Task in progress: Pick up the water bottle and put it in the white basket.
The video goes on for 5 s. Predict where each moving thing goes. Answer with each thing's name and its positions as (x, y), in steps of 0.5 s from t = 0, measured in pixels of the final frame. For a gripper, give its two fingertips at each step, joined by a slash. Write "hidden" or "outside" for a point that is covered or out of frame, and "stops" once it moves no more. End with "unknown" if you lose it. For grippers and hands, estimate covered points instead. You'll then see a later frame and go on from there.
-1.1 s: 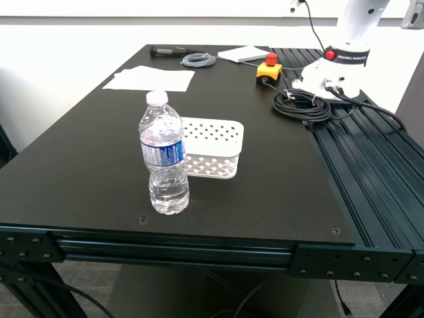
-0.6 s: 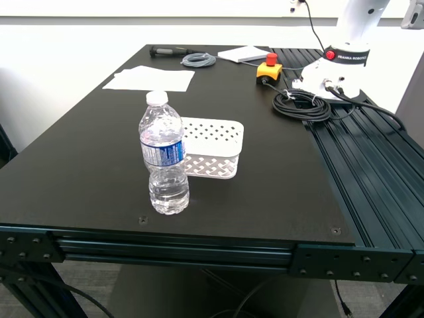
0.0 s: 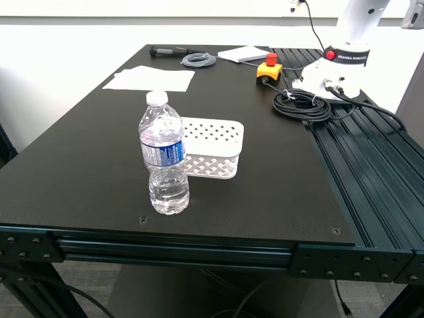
clear plastic water bottle: (164, 155) (164, 155) (164, 155) (165, 155) (169, 156) (184, 153) (193, 105) (199, 80) (203, 90) (192, 106) (182, 115)
black robot gripper: outside (101, 48)/(99, 44) (126, 71)/(123, 66) (147, 95)/(145, 88) (159, 121)/(157, 110) (173, 128)/(171, 117) (183, 84)/(182, 76) (192, 58)/(190, 52) (200, 65)/(198, 58) (195, 74)/(193, 66) outside

